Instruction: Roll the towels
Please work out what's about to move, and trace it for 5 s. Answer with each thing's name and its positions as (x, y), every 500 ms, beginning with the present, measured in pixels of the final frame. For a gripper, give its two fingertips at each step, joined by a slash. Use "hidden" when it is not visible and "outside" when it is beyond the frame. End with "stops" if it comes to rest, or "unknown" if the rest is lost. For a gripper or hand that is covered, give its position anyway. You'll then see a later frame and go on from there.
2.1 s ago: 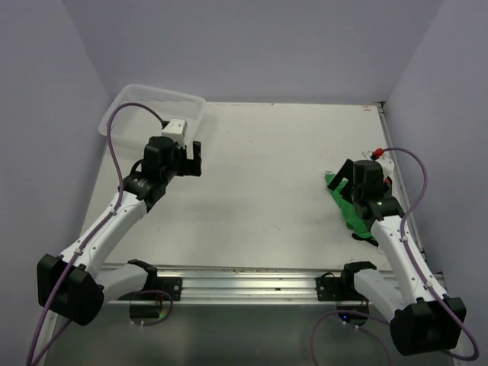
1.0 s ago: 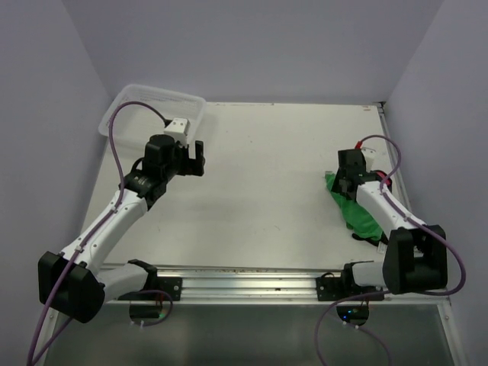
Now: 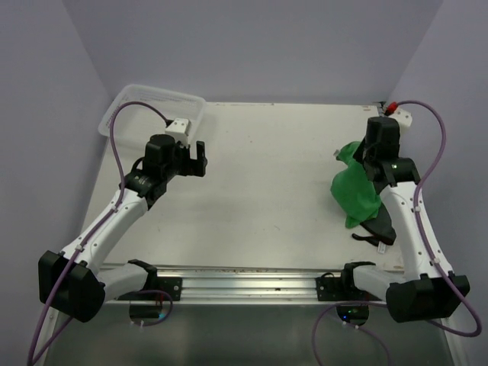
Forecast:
green towel: (357, 184) (319, 172) (284, 172) (270, 182) (270, 182) (270, 182) (270, 182) (275, 181) (294, 185) stops
robot's left gripper: (180, 156)/(206, 161) (180, 156)/(206, 161) (180, 156)/(206, 161) (180, 156)/(206, 161) (182, 157)/(208, 161) (185, 158)/(211, 163) (187, 159)/(212, 164) (192, 159)/(217, 167) (227, 176)/(248, 195) (259, 195)/(273, 215) (273, 203)/(283, 220)
robot's right gripper: (366, 151)/(366, 151) (317, 134)/(317, 134) (276, 141)/(276, 141) (238, 165)/(249, 162) (315, 181)/(324, 184) (322, 194)/(331, 198) (327, 196)/(327, 196) (333, 152)/(333, 152) (336, 154)/(336, 154) (333, 160)/(333, 160) (331, 162)/(331, 162)

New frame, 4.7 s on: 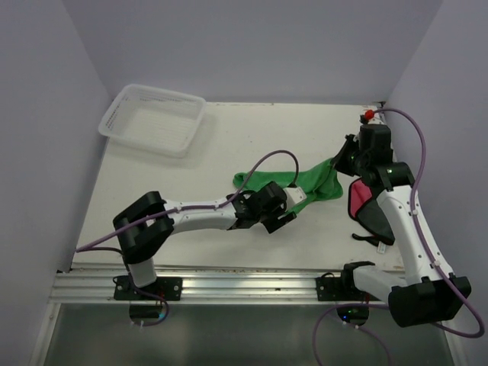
green towel: (292, 186) (291, 187) (284, 192) (278, 197) (286, 195) stops
robot's left gripper: (267, 200)/(279, 220) (276, 203)/(284, 217) (275, 207)/(275, 207) (250, 187)/(250, 187) (230, 208)/(230, 209) (246, 210)/(246, 210) (251, 177)/(264, 188) (244, 183)/(262, 194) (245, 213)/(260, 218) (249, 219)/(262, 222) (254, 218)/(264, 220)
robot's right gripper: (333, 161)/(333, 161) (331, 162)/(331, 162) (331, 163)/(331, 163) (338, 152)/(338, 152) (347, 150)/(347, 150) (344, 155)/(344, 155) (339, 154)/(339, 154) stops

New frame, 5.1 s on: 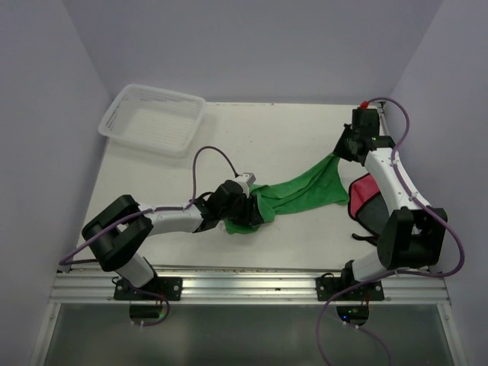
green towel: (288, 196) (288, 196) (287, 196) (282, 191) (272, 183) (265, 187) (258, 207) (260, 214) (257, 191) (256, 182) (255, 179)
robot's left gripper: (255, 219)/(263, 221) (259, 219)/(260, 219) (247, 209)/(247, 209) (209, 196)/(209, 196) (176, 191)/(176, 191) (154, 183)/(154, 183) (146, 193)/(146, 193) (163, 187)/(163, 187) (171, 162)/(171, 162) (172, 154)/(172, 154) (154, 165)/(154, 165)
robot's right gripper: (337, 153)/(337, 153) (337, 153)/(337, 153) (337, 154)/(337, 154) (346, 147)/(346, 147) (359, 138)/(359, 138) (366, 146)/(366, 146) (368, 179)/(368, 179) (355, 181)/(355, 181) (343, 161)/(343, 161) (345, 147)/(345, 147) (364, 161)/(364, 161)

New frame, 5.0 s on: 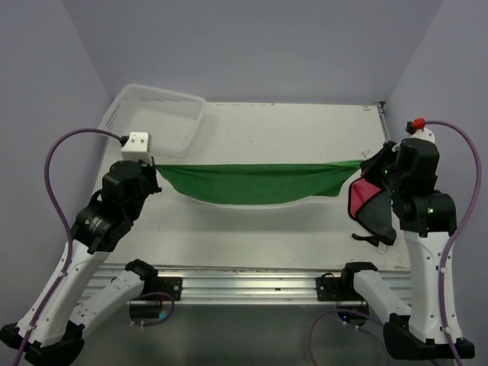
green towel: (255, 181) (258, 199) (259, 186) (259, 190) (260, 194) (260, 197) (261, 198) stops
robot's left gripper: (153, 167)/(153, 167) (161, 166)/(161, 166) (179, 155)/(179, 155) (178, 163)/(178, 163) (177, 172)/(177, 172) (176, 183)/(176, 183) (179, 190)/(179, 190) (179, 192)/(184, 194) (177, 191)/(185, 194) (164, 180)/(187, 185) (163, 179)/(187, 184)
robot's right gripper: (365, 163)/(365, 163) (356, 167)/(356, 167) (342, 160)/(342, 160) (342, 165)/(342, 165) (342, 179)/(342, 179) (342, 198)/(342, 198) (342, 207)/(342, 207) (340, 207)/(342, 208) (335, 205)/(347, 210) (333, 201)/(344, 205) (332, 202)/(340, 205)

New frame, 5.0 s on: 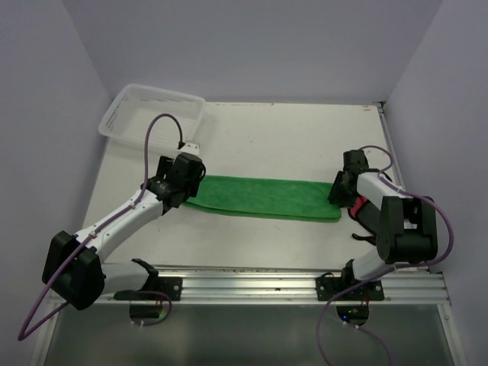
green towel: (264, 198) (265, 198) (277, 197) (262, 197) (253, 194) (246, 194) (244, 194) (242, 195) stops
robot's right gripper: (332, 202)/(340, 205) (337, 203)/(338, 203) (352, 184)/(353, 185) (312, 168)/(313, 168) (263, 168)/(264, 168) (236, 172)/(237, 172) (228, 173)/(229, 173) (222, 181)/(223, 181) (214, 184)/(215, 184) (202, 184)/(209, 183) (204, 181)/(213, 181)

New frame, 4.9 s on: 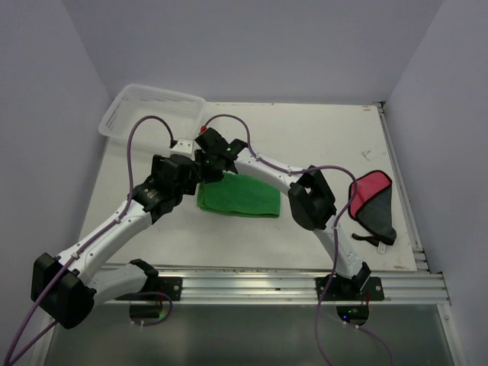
green towel: (239, 194) (239, 194) (239, 194) (239, 195) (239, 195) (242, 197) (246, 197) (248, 197) stops
robot's left gripper: (162, 175)/(187, 179) (165, 175)/(190, 180) (195, 156)/(219, 163) (228, 144)/(249, 152) (253, 156)/(272, 166) (266, 169)/(284, 178) (272, 164)/(290, 173) (277, 176)/(292, 179) (280, 178)/(294, 180) (275, 178)/(286, 180) (275, 179)/(280, 180)
robot's right gripper: (198, 181)/(206, 181) (256, 166)/(265, 168) (283, 205)/(291, 209) (278, 206)/(285, 211) (276, 210)/(278, 212) (279, 213)/(280, 213) (287, 212)/(287, 212) (287, 210)/(287, 210) (284, 206)/(285, 206) (286, 208)/(286, 208) (289, 208)/(289, 208)

